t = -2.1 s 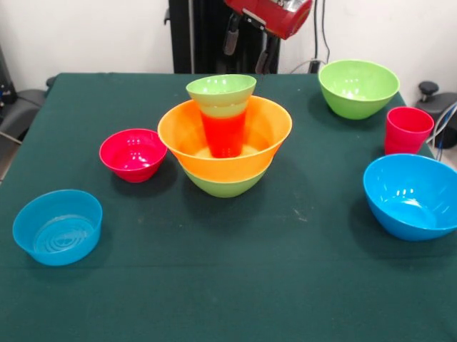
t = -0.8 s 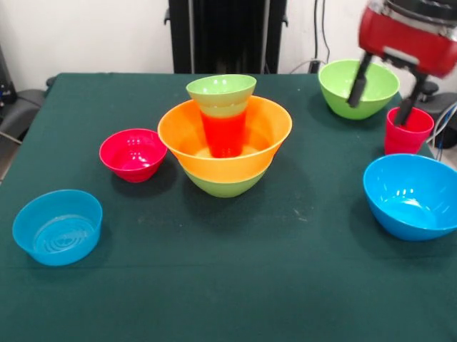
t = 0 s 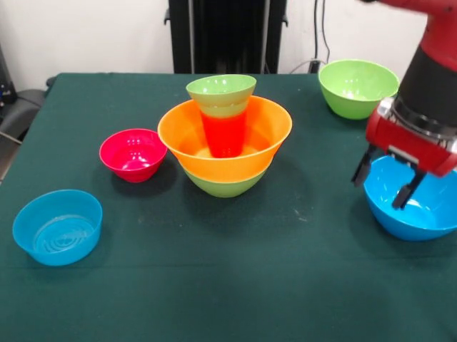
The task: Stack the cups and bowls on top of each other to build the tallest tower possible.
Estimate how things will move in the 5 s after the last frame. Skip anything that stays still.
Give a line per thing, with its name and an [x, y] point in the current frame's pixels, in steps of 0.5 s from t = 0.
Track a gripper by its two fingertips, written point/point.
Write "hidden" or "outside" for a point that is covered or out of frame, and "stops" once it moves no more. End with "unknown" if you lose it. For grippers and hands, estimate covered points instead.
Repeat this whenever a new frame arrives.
large blue bowl: [417, 197] [417, 197] [417, 197] [417, 197] [417, 197] [417, 197] [416, 197] [402, 192] [408, 183] [413, 184] [406, 192]
gripper: [391, 206]/[362, 189] [402, 225]/[372, 208] [418, 215]/[385, 197] [404, 190]/[374, 173] [373, 186]/[347, 170] [368, 188]/[345, 173] [370, 179]/[348, 165] [376, 178]/[355, 167] [380, 188]/[357, 178] [389, 186]/[365, 178] [391, 186]/[366, 177]

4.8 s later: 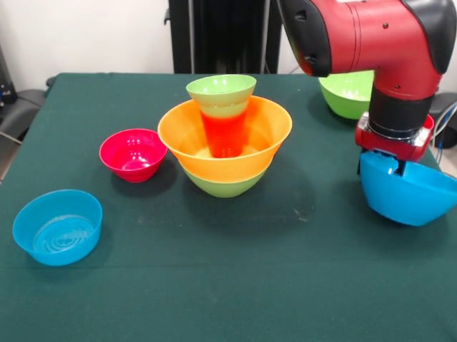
large blue bowl: [411, 188] [398, 199] [398, 199] [405, 201] [405, 181] [384, 135] [349, 56] [358, 6] hidden hidden hidden
gripper: [390, 186]/[366, 177] [384, 186]/[360, 177] [367, 190]/[343, 181] [351, 192]/[349, 191] [359, 172]/[359, 172] [334, 122]/[334, 122] [305, 39]/[305, 39] outside outside outside outside

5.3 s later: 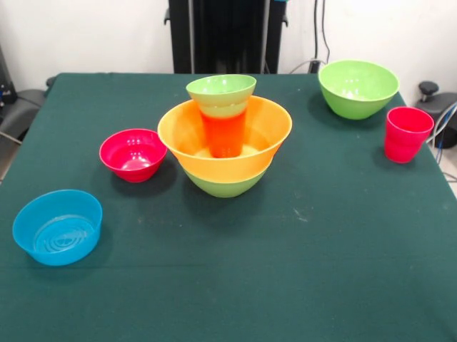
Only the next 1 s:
large blue bowl: [281, 0] [273, 1] [273, 6]

